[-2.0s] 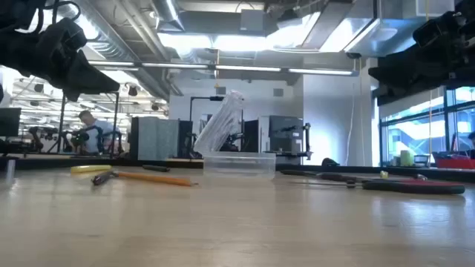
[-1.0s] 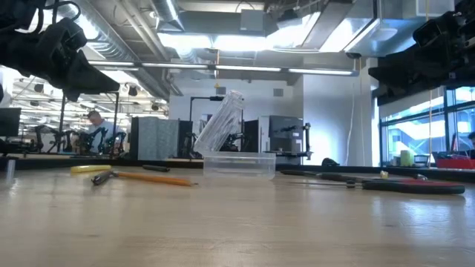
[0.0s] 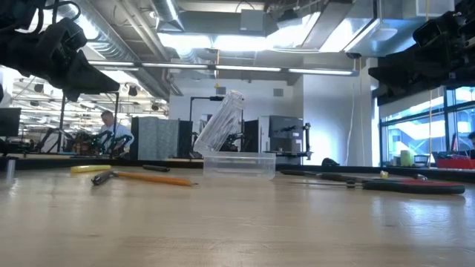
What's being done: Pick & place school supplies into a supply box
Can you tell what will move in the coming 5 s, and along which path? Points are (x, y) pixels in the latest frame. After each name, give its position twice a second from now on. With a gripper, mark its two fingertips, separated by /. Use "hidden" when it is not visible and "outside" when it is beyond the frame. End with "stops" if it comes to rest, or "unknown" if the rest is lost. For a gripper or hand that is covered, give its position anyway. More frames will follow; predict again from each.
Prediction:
robot's right gripper: (386, 59)/(370, 71) (386, 60)/(370, 72) (386, 60)/(370, 71) (386, 60)/(370, 72) (386, 60)/(370, 72) (386, 59)/(370, 72) (386, 56)/(370, 70) (368, 79)/(365, 94) (388, 110)/(404, 118) (381, 134)/(399, 136) (395, 134)/(419, 135)

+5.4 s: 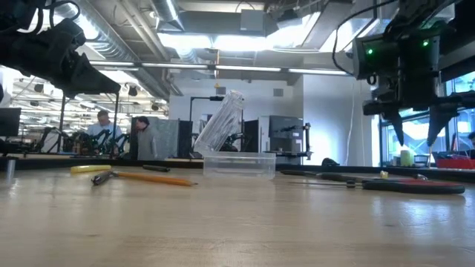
grey and black pen: (420, 177) (420, 177) (420, 177) (417, 177) (412, 177) (408, 177) stops
robot's right gripper: (403, 146)/(429, 145) (411, 168)/(439, 164) (401, 177)/(429, 174) (397, 180)/(424, 178) (399, 179)/(427, 178) (387, 178)/(413, 178) (379, 176)/(404, 179) (377, 177)/(402, 178) (376, 177)/(401, 178) (375, 178)/(400, 179) (383, 181)/(405, 181)

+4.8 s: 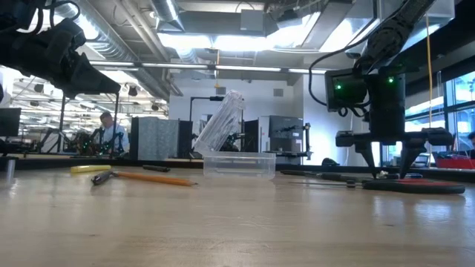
grey and black pen: (404, 177) (402, 177) (392, 176) (376, 174) (353, 166) (311, 146) (272, 130) (254, 136) (244, 150) (239, 171) (239, 171)
yellow highlighter: (384, 174) (381, 174) (369, 174) (362, 173) stops
robot's right gripper: (376, 179)/(401, 180) (395, 184)/(406, 184) (399, 185)/(403, 185) (385, 180)/(388, 179) (373, 172)/(375, 171) (309, 145)/(311, 146) (277, 127)/(280, 130) (253, 143)/(256, 145) (254, 151)/(257, 154) (253, 150)/(258, 154) (303, 109)/(304, 111)

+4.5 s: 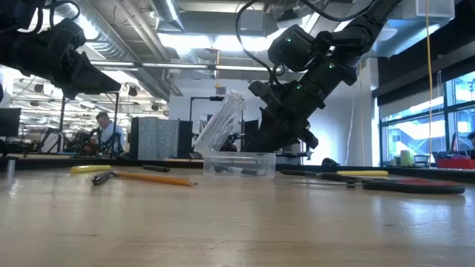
robot's right gripper: (253, 150)/(258, 154) (303, 109)/(304, 111) (313, 77)/(314, 80) (316, 85)/(321, 87) (325, 96)/(335, 96) (344, 116)/(354, 116) (354, 155)/(356, 152) (365, 172)/(366, 166) (365, 174)/(365, 171) (367, 179)/(366, 177) (365, 179)/(367, 179)

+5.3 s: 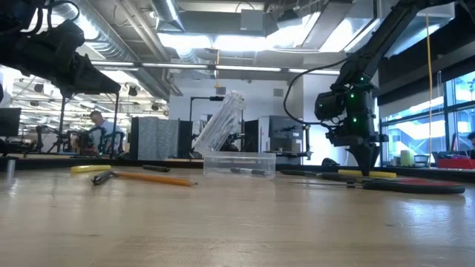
grey and black pen: (240, 171) (240, 171) (237, 171) (234, 171) (230, 171) (224, 171) (231, 170) (243, 169) (248, 171) stops
yellow highlighter: (367, 174) (362, 169) (332, 161) (297, 153) (262, 145) (246, 136) (246, 146) (243, 158) (229, 167) (217, 173) (215, 174)
clear plastic box with hinged lid: (234, 142) (234, 142) (229, 142) (224, 142) (219, 141) (217, 141) (223, 140) (230, 139) (228, 141) stops
robot's right gripper: (365, 180)/(367, 179) (364, 173)/(365, 173) (318, 150)/(320, 152) (264, 128)/(266, 130) (253, 145)/(256, 147) (239, 129)/(241, 132) (243, 153)/(245, 156) (246, 154)/(248, 157) (243, 149)/(248, 157) (263, 126)/(266, 131) (286, 144)/(289, 144)

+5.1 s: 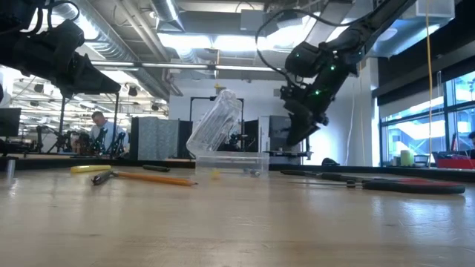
robot's right gripper: (287, 145)/(291, 145) (289, 154)/(293, 154) (289, 159)/(296, 159) (289, 170)/(294, 169) (291, 176)/(294, 174) (290, 176)/(292, 175) (291, 172)/(292, 172) (295, 174)/(297, 174) (298, 178)/(299, 177) (305, 185)/(305, 184) (297, 178)/(297, 177)

